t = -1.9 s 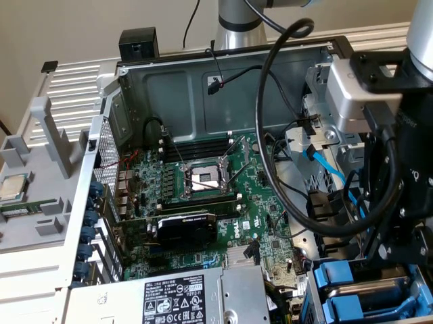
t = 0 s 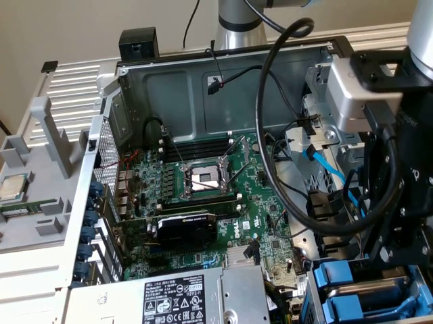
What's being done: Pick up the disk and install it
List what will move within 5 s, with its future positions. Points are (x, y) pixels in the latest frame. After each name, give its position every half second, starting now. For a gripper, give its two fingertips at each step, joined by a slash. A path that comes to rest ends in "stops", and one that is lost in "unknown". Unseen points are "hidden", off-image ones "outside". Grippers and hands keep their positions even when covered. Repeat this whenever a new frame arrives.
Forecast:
black two-finger gripper: (378, 270)/(365, 250) (378, 269)/(366, 249) (380, 264)/(368, 244) (384, 256)/(372, 236) (388, 246)/(376, 227) (393, 236)/(381, 217) (399, 226)/(386, 208) (404, 216)/(391, 198) (410, 207)/(395, 188) (411, 204)/(396, 185) (410, 203)/(396, 184)

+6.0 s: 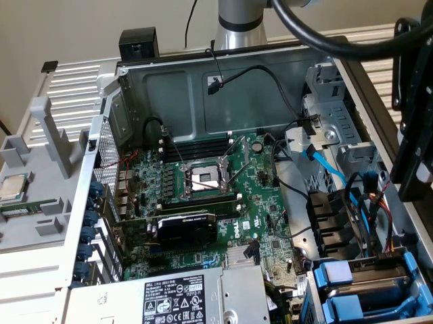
black two-finger gripper: (410, 200)/(396, 182) (401, 195)/(390, 177) (395, 184)/(384, 168) (390, 170)/(379, 156) (385, 168)/(375, 154) (380, 166)/(370, 153) (375, 164)/(366, 151) (372, 161)/(363, 148) (370, 158)/(361, 146) (369, 161)/(360, 149) (368, 163)/(359, 152)

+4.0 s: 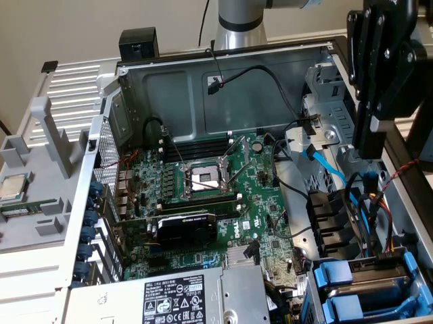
black two-finger gripper: (370, 158)/(361, 146) (369, 161)/(360, 149) (368, 163)/(359, 152) (368, 166)/(360, 154) (369, 168)/(360, 157) (368, 170)/(359, 159) (368, 173)/(359, 160) (368, 177)/(358, 162) (368, 179)/(358, 163) stops

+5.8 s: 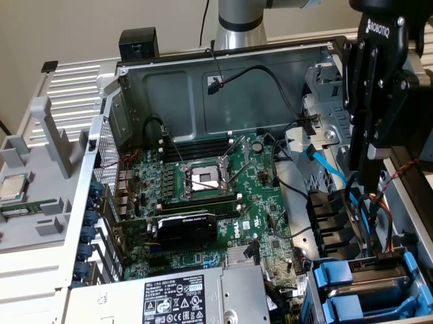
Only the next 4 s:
black two-finger gripper: (367, 185)/(357, 169) (367, 186)/(357, 170) (367, 186)/(357, 171) (367, 187)/(358, 173) (365, 184)/(362, 178) stops

